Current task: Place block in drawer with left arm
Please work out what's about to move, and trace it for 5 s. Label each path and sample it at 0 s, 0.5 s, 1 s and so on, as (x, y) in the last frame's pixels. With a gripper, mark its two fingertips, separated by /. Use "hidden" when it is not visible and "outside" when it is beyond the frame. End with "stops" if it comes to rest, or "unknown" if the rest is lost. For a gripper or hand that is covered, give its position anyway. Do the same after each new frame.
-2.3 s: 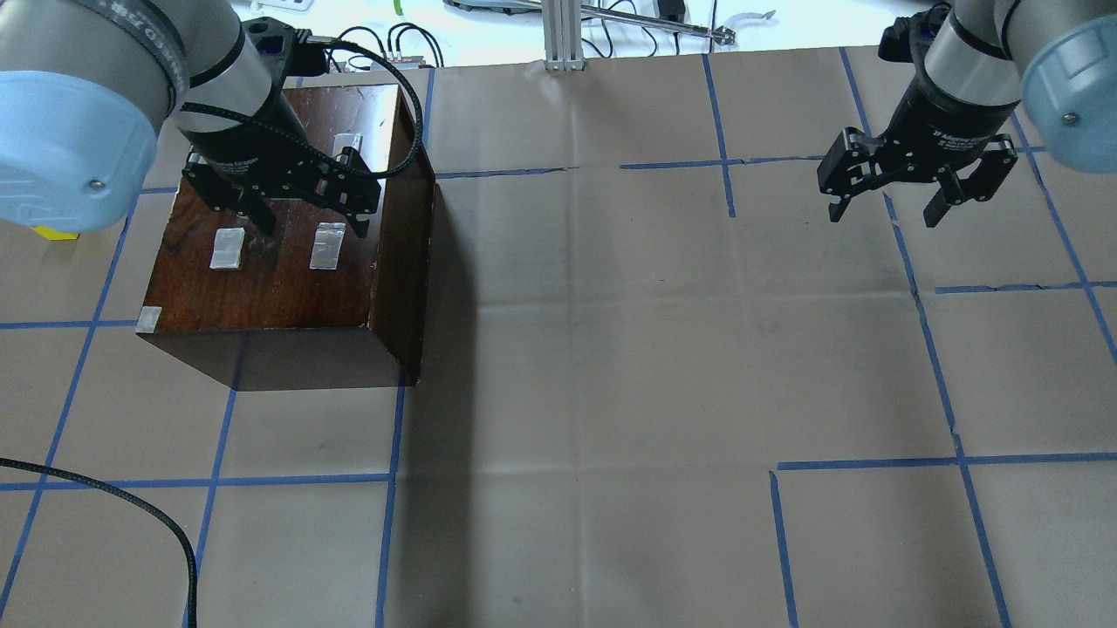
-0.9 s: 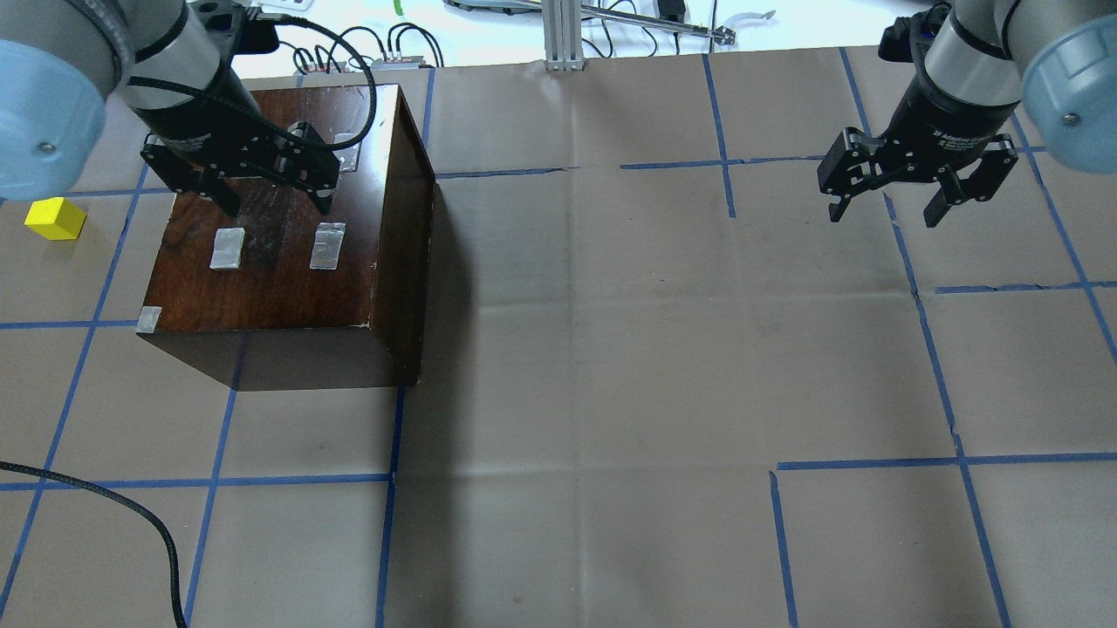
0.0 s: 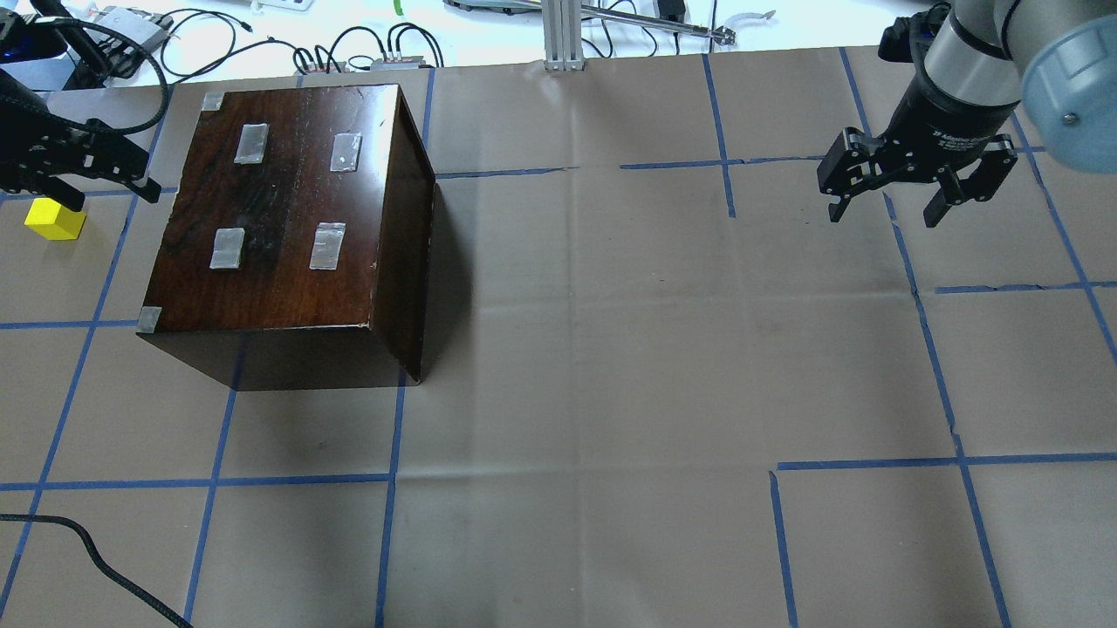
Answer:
robot's left gripper: (85, 204)/(156, 196) (55, 192)/(115, 176) (70, 214)/(124, 192) (98, 235)/(149, 212) (120, 250)/(167, 229) (136, 258)/(181, 237) (145, 263)/(189, 242) (139, 258)/(184, 238) (123, 257)/(168, 238) (95, 263)/(138, 243) (73, 265)/(117, 246)

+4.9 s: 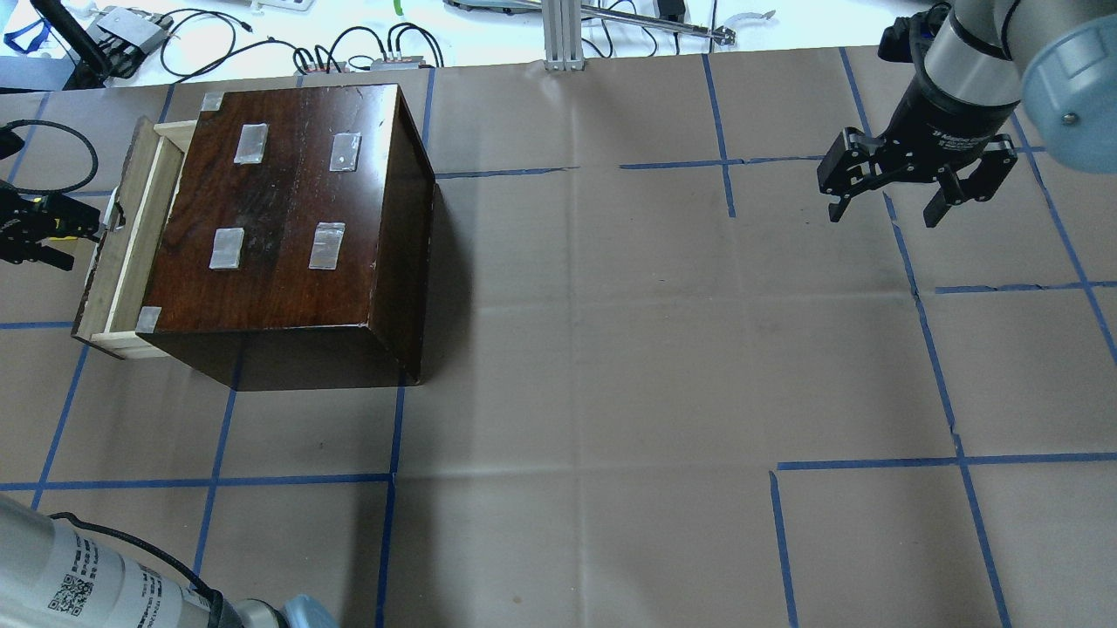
yellow block: (56, 218) (56, 218) (54, 218) (53, 218) (52, 218) (52, 218) (52, 218) (52, 218) (51, 218) (34, 205) (3, 196)
wooden drawer with metal handle: (171, 237) (156, 237) (148, 237) (139, 237) stops
robot's left gripper: (76, 264)/(120, 245) (57, 269)/(102, 251) (10, 255)/(60, 238) outside/(29, 217) outside outside outside/(35, 184) (24, 211)/(73, 210) (39, 214)/(74, 214) (24, 199)/(53, 199) outside

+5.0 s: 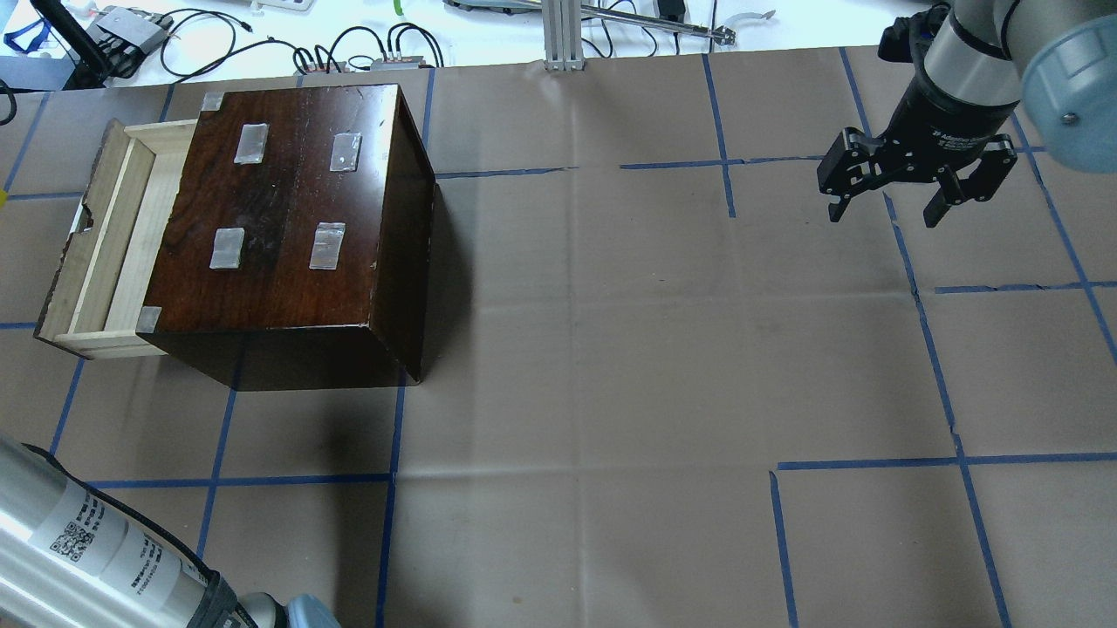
yellow block: (0, 195) hidden hidden (108, 241) (115, 246) (129, 259) (138, 269) stops
robot's left gripper: outside outside (30, 226)/(72, 222) (86, 236)/(127, 231) (106, 242)/(145, 237) (117, 250)/(155, 245) (78, 230)/(147, 222) (44, 217)/(121, 206) (120, 204)/(203, 186) (241, 225)/(326, 211) (272, 273)/(358, 266)

